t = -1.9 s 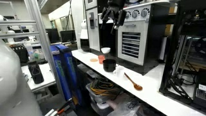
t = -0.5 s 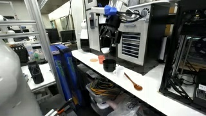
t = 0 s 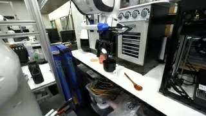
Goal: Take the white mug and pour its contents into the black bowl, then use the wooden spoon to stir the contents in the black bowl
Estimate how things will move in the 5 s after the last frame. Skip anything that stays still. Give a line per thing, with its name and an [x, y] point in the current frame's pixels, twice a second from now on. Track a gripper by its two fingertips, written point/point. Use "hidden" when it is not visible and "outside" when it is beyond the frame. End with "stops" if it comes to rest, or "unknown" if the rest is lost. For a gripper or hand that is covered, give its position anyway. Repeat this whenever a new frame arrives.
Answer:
gripper: [109, 61]/[99, 57] [108, 67]/[100, 63] [112, 75]/[105, 70] [115, 74]/[109, 69] [116, 75]/[110, 70] [116, 75]/[109, 71] [117, 75]/[110, 71] [118, 76]/[111, 72] [119, 77]/[113, 72] [117, 76]/[114, 74] [116, 76]/[116, 75]

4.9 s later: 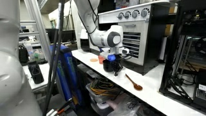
white mug: [121, 73] [121, 71] [120, 65] [117, 59] [116, 60] stops
gripper: [116, 76]/[116, 75] [116, 75]/[115, 75] [115, 67]/[114, 67] [113, 61]/[112, 61] [111, 62]/[110, 62] stops

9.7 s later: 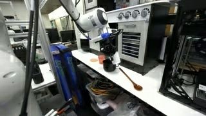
white mug: [115, 58] [115, 56] [115, 53] [115, 53] [115, 54] [116, 54] [115, 54] [114, 53] stops
gripper: [112, 61]/[111, 61] [114, 58]/[113, 58] [112, 55]/[111, 56] [112, 56]/[111, 56] [113, 56]/[112, 57] [113, 55]/[113, 56] [114, 55]/[113, 56] [111, 53]/[110, 54] [111, 51]/[111, 52] [113, 53]/[113, 54] [114, 52]/[114, 53]

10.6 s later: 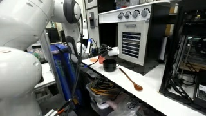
white mug: [113, 52] [114, 51] [114, 50] [115, 49] [114, 49] [114, 48] [114, 47] [115, 46] [115, 45] stops
gripper: [112, 48]/[112, 49] [112, 47]/[112, 48] [113, 46]/[114, 47] [113, 45]/[113, 46] [113, 45]/[113, 46] [112, 45]/[112, 45] [111, 44]/[111, 45] [111, 43]/[111, 44] [113, 41]/[113, 42] stops

